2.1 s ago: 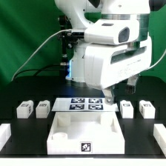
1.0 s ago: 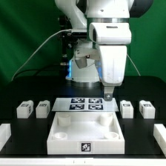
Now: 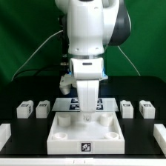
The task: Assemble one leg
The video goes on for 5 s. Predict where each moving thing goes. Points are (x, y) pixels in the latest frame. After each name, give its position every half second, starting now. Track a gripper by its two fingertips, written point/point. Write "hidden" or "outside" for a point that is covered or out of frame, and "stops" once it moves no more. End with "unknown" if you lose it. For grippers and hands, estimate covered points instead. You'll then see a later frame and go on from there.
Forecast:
white square tabletop: (86, 133) (85, 134) (85, 134) (97, 137) (117, 142) (125, 143) stops
gripper: (87, 121)/(87, 108) (87, 121)/(87, 113) (87, 121)/(87, 118) (97, 124)/(97, 121) (114, 129)/(113, 126) (121, 131)/(120, 127) (123, 134)/(120, 125) (123, 137)/(119, 122) (125, 130)/(128, 116) (128, 117)/(142, 106) (129, 112)/(157, 105)

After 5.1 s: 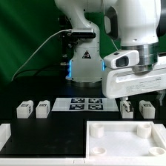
white table leg with tags: (147, 109) (147, 109) (147, 109) (147, 109) (147, 109) (150, 109) (151, 109) (151, 103) (152, 92) (154, 83) (158, 79)
gripper: (129, 112)/(160, 105) (134, 108)/(164, 105) (135, 107)/(165, 105) (135, 107)/(163, 106) (135, 111)/(163, 110) (144, 113)/(158, 112) (145, 113)/(157, 112) (145, 106)/(158, 106) (145, 94)/(160, 93) (146, 81)/(163, 79) (148, 74)/(165, 72)

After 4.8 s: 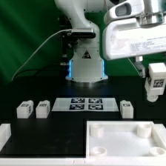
white table leg with tags: (155, 81) (159, 85) (159, 101) (157, 118) (158, 126) (158, 133) (158, 134) stops
gripper: (147, 77)/(165, 75) (149, 79)/(165, 78) (148, 96)/(165, 95) (146, 112)/(165, 110) (147, 120)/(165, 118) (148, 127)/(165, 124) (139, 130)/(165, 125) (138, 131)/(165, 126) (136, 116)/(165, 112) (140, 100)/(165, 95) (134, 109)/(165, 102)

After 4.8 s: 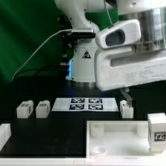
gripper: (133, 108)/(165, 102) (135, 109)/(165, 102) (138, 120)/(165, 114) (146, 126)/(165, 122) (151, 126)/(165, 123) (146, 123)/(164, 124) (148, 120)/(165, 126) (155, 119)/(165, 128) (155, 118)/(165, 129) (149, 119)/(165, 128) (151, 121)/(165, 125)

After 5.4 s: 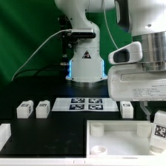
gripper: (153, 123)/(165, 123) (152, 122)/(165, 128) (155, 122)/(165, 131) (145, 125)/(165, 131) (143, 131)/(165, 130) (148, 130)/(165, 130) (148, 130)/(161, 133) (146, 130)/(155, 136) (143, 129)/(159, 139) (143, 128)/(161, 139) (142, 127)/(165, 133)

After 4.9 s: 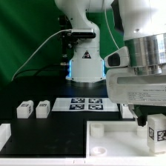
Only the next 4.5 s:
gripper: (142, 126)/(165, 133) (144, 128)/(165, 132) (147, 130)/(165, 132) (147, 130)/(165, 132) (144, 129)/(165, 133) (142, 128)/(165, 134) (139, 130)/(165, 132) (143, 132)/(165, 131) (146, 129)/(165, 134) (150, 126)/(163, 137)

